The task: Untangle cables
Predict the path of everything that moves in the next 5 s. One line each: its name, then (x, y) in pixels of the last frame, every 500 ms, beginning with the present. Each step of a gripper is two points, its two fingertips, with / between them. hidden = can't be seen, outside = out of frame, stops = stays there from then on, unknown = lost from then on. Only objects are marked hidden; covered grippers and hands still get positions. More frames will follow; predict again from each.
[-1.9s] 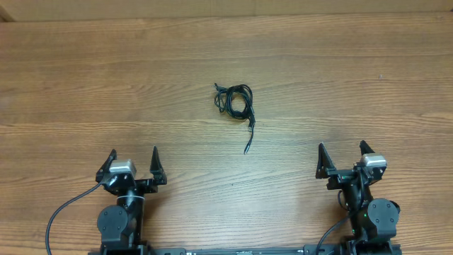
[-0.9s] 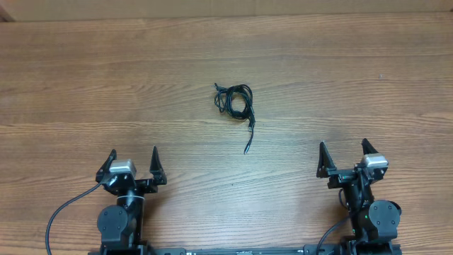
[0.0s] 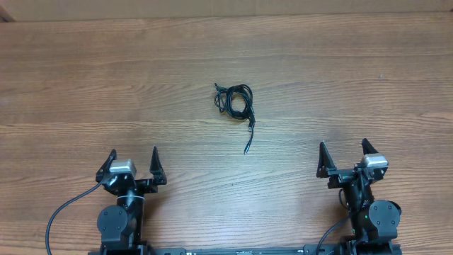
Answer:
robot's left gripper: (117, 152)/(154, 149) (117, 152)/(154, 149) (117, 152)/(154, 149) (117, 151)/(155, 148) (121, 156)/(159, 155) (118, 152)/(157, 150) (121, 143)/(160, 140) (122, 129)/(161, 126) (149, 100)/(183, 96) (194, 93)/(228, 97) (214, 92)/(243, 98)
robot's right gripper: (324, 144)/(361, 140) (324, 144)/(361, 140) (324, 144)/(361, 140) (324, 144)/(361, 140) (318, 147)/(352, 143) (319, 146)/(353, 144) (318, 141)/(353, 143) (314, 135)/(348, 137) stops

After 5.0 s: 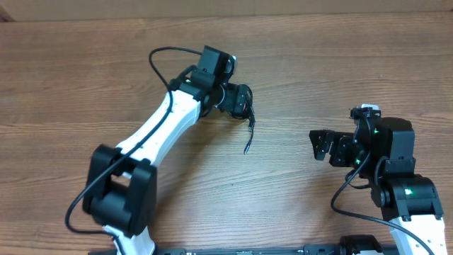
black cable bundle: (238, 106) (238, 106) (247, 110) (263, 124) (273, 130) (278, 133) (280, 134) (280, 135) (272, 127) (268, 117) (262, 122)
robot's left gripper: (214, 92)/(243, 98) (223, 101)/(247, 106) (238, 106)/(240, 106) (255, 120)/(256, 120) (265, 126)/(266, 126) (272, 128)/(272, 128) (278, 132)/(278, 132) (275, 131)/(275, 131) (273, 112)/(273, 112) (259, 102)/(259, 102) (248, 111)/(248, 111)
robot's right gripper: (313, 134)/(346, 136) (313, 134)/(346, 136) (313, 135)/(346, 137) (301, 130)/(325, 130) (288, 137)/(304, 137) (291, 136)/(300, 136) (295, 132)/(300, 132) (295, 133)/(295, 133) (278, 131)/(278, 131) (286, 139)/(292, 140) (290, 130)/(297, 131)

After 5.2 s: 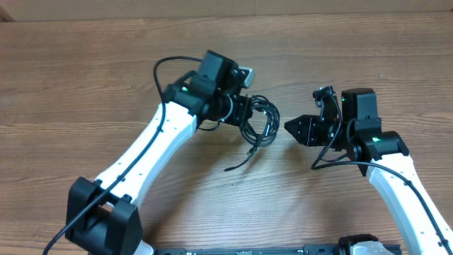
black cable bundle: (259, 125) (268, 134) (268, 131) (270, 131) (270, 132) (267, 132) (267, 132) (272, 133) (270, 133) (266, 134) (259, 136)
robot's left gripper: (251, 115)/(251, 115) (262, 122)/(262, 123) (261, 119)/(262, 119) (264, 119)/(264, 119) (261, 114)/(261, 114) (258, 112)/(258, 112) (258, 112)/(258, 112) (268, 114)/(268, 114) (265, 113)/(265, 113) (262, 111)/(262, 111) (265, 118)/(266, 118)
robot's right gripper: (287, 125)/(294, 125) (281, 130)/(287, 129) (285, 131)/(289, 131) (284, 131)/(284, 131) (312, 140)/(312, 140) (288, 133)/(297, 133) (280, 127)/(289, 127) (285, 127)/(285, 127) (308, 138)/(308, 138) (307, 126)/(327, 131) (278, 113)/(294, 113)

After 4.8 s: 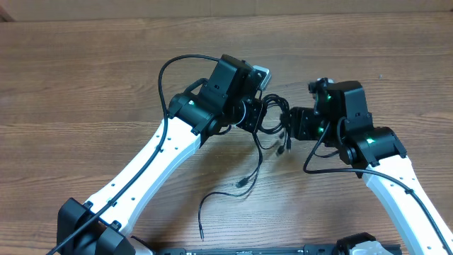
black cable bundle: (264, 135) (251, 137) (228, 138) (217, 140) (217, 140) (217, 140) (217, 140) (217, 140) (228, 123) (238, 117) (230, 143)
robot's left gripper: (264, 112)/(264, 112) (248, 114)/(248, 114) (221, 121)/(232, 124) (216, 115)/(238, 123) (188, 113)/(213, 113) (166, 107)/(193, 99) (192, 107)/(218, 108) (216, 111)/(233, 116) (237, 99)/(237, 99) (244, 82)/(244, 82) (219, 90)/(223, 92)
robot's right gripper: (282, 117)/(300, 117) (280, 122)/(297, 121) (283, 126)/(300, 126) (283, 128)/(301, 128) (282, 127)/(300, 127) (261, 123)/(278, 120) (273, 124)/(293, 126) (275, 125)/(295, 129) (274, 124)/(295, 128) (266, 110)/(287, 110) (267, 119)/(289, 119)

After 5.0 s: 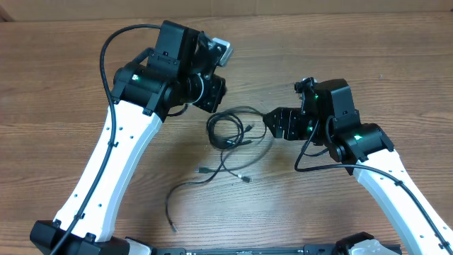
black cable bundle: (230, 143) (230, 143) (231, 143) (231, 143) (231, 143) (231, 143) (231, 143) (229, 145) (237, 136) (246, 134) (250, 131)
robot's left gripper: (219, 90)/(223, 92) (196, 91)/(218, 98) (199, 112)/(220, 115) (203, 135)/(221, 136) (204, 135)/(220, 136) (204, 136)/(219, 135) (205, 136)/(219, 134) (210, 139)/(210, 139) (222, 112)/(222, 112) (239, 107)/(239, 107) (246, 99)/(246, 99)

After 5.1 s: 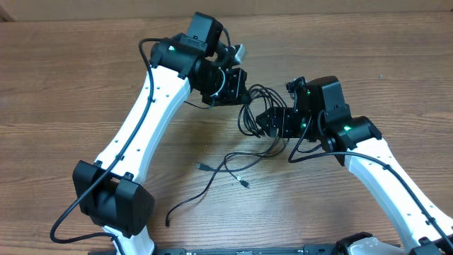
black cable bundle: (251, 130) (248, 133) (245, 133) (243, 135) (241, 138) (239, 140) (239, 140) (239, 140) (239, 140) (239, 138) (241, 132)
robot's left gripper: (250, 100)/(250, 100) (255, 100)/(255, 100) (245, 89)/(245, 89) (206, 82)/(222, 82) (233, 104)/(252, 106) (236, 114)/(253, 114) (241, 113)/(254, 113) (242, 114)/(253, 114) (245, 115)/(249, 115) (247, 116)/(247, 116) (257, 94)/(257, 94)
robot's right gripper: (259, 120)/(281, 120) (270, 123)/(271, 124) (279, 134)/(279, 134) (280, 134)/(280, 134) (280, 134)/(280, 134) (280, 134)/(280, 134) (280, 134)/(280, 134) (280, 134)/(280, 134) (280, 134)/(280, 134) (280, 134)/(280, 134) (264, 119)/(269, 119)

